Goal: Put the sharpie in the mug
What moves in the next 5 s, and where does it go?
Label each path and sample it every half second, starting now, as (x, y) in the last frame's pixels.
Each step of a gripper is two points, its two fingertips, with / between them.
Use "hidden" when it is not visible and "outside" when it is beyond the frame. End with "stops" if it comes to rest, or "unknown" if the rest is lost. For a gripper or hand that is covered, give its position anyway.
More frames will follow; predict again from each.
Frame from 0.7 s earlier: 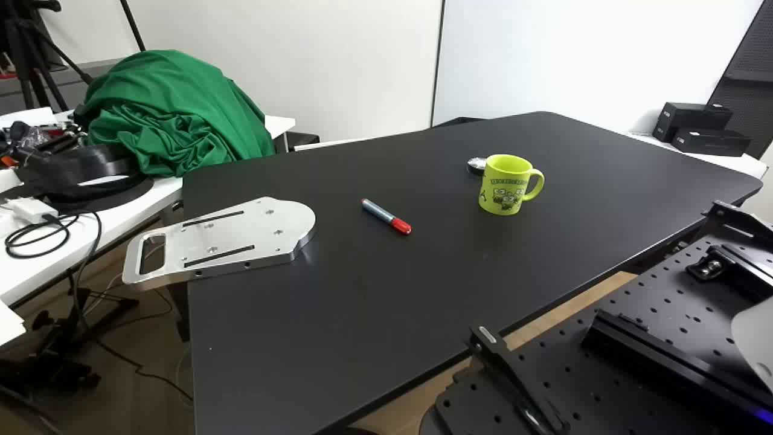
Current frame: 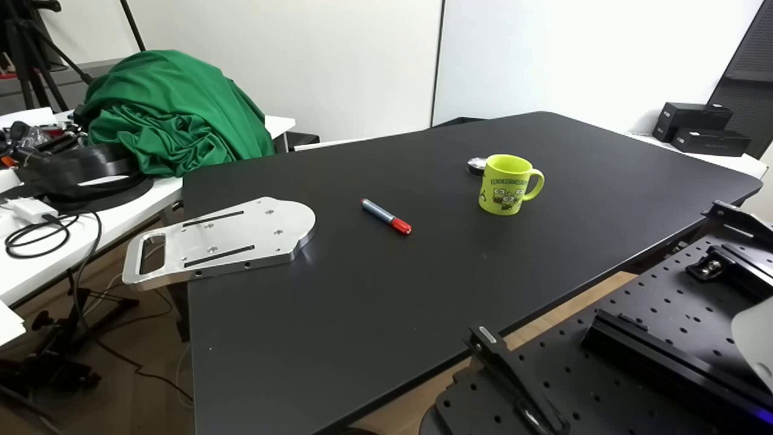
gray sharpie with red cap: (386, 216) (386, 216) (386, 216) (386, 216) (386, 216) (386, 216) (386, 216) (386, 216) (387, 216) (391, 211) (405, 154)
gripper: outside outside (465, 3)/outside (412, 80)/(375, 82) (396, 129)/(352, 133) (403, 166)/(359, 172) (400, 182)/(364, 191) (397, 201)/(367, 213) (399, 212)/(381, 221) (392, 215)/(385, 218) (394, 193)/(386, 195)

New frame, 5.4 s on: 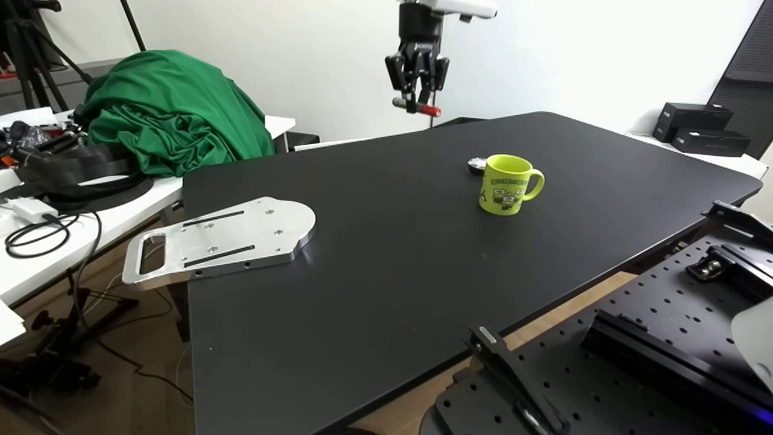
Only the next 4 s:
gray sharpie with red cap: (417, 108) (481, 55) (499, 70) (506, 90) (519, 96) (519, 110) (518, 132) (518, 153) (505, 182)
gripper: (420, 112)/(411, 112) (487, 60)/(476, 59) (504, 78)/(493, 75) (508, 104)/(496, 101) (523, 105)/(510, 102) (524, 120)/(510, 116) (522, 141)/(510, 137) (525, 159)/(511, 155) (513, 113)/(477, 100)

